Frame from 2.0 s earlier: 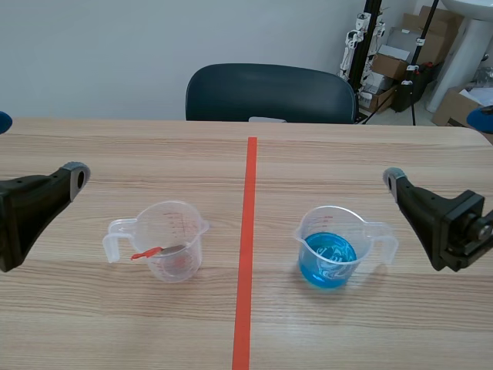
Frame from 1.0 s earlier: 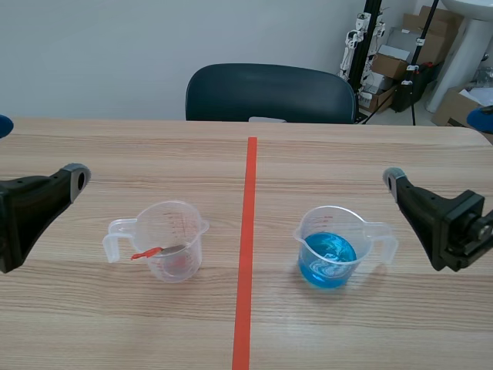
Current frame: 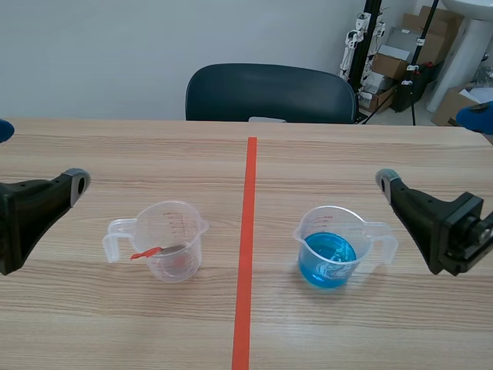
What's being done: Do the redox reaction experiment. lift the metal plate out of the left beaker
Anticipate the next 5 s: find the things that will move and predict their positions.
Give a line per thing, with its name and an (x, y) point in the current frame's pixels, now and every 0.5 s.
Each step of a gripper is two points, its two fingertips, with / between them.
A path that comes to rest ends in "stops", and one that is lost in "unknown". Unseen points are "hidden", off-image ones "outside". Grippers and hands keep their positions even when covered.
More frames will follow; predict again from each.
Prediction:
robot's left gripper: outside/(70, 165) outside/(70, 171) outside/(33, 215) outside outside outside stops
robot's right gripper: (392, 173)/(469, 116) (362, 170)/(431, 104) (322, 184)/(381, 107) (278, 229)/(321, 136) (253, 250)/(276, 141) (237, 268)/(249, 163) (218, 303)/(217, 205) (184, 302)/(181, 204) (159, 312)/(156, 221) (156, 285)/(155, 223) (137, 281)/(137, 218)

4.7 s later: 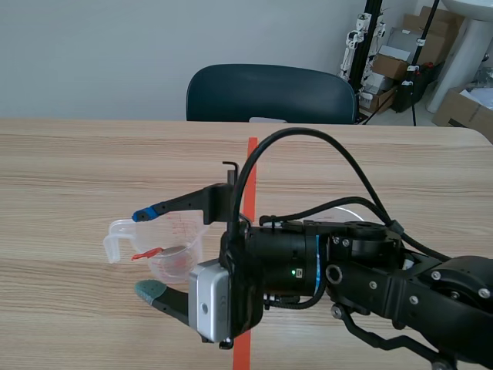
metal plate with red loop: (173, 251) (173, 251) (173, 251) (173, 250) (172, 246) (172, 236) (176, 218) (172, 201) (163, 184) (154, 168) (148, 149)
robot's right gripper: (143, 282)/(143, 219) (137, 274)/(137, 225) (138, 253)/(138, 250) (138, 252)/(138, 250) (136, 222)/(137, 220) (142, 191)/(143, 189) (163, 155)/(164, 154) (159, 155)/(160, 154) (133, 122)/(135, 121) (128, 84)/(129, 83) (114, 26)/(116, 25)

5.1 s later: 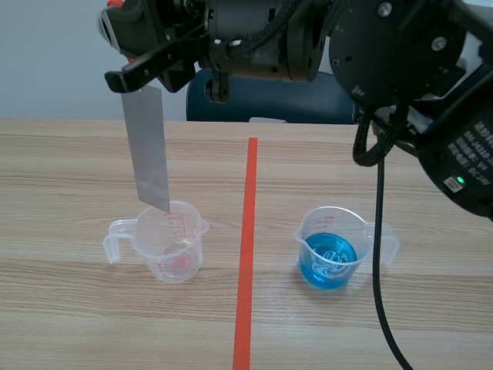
metal plate with red loop: (146, 145) (145, 133) (153, 134) (153, 134) (153, 133) (153, 134) (157, 131) (165, 125) (165, 129) stops
robot's right gripper: (114, 20)/(116, 20) (118, 4)/(120, 3) (121, 11)/(123, 10) (121, 11)/(123, 10) (121, 11)/(123, 10) (121, 12)/(123, 11) (121, 12)/(123, 11) (134, 7)/(136, 6) stops

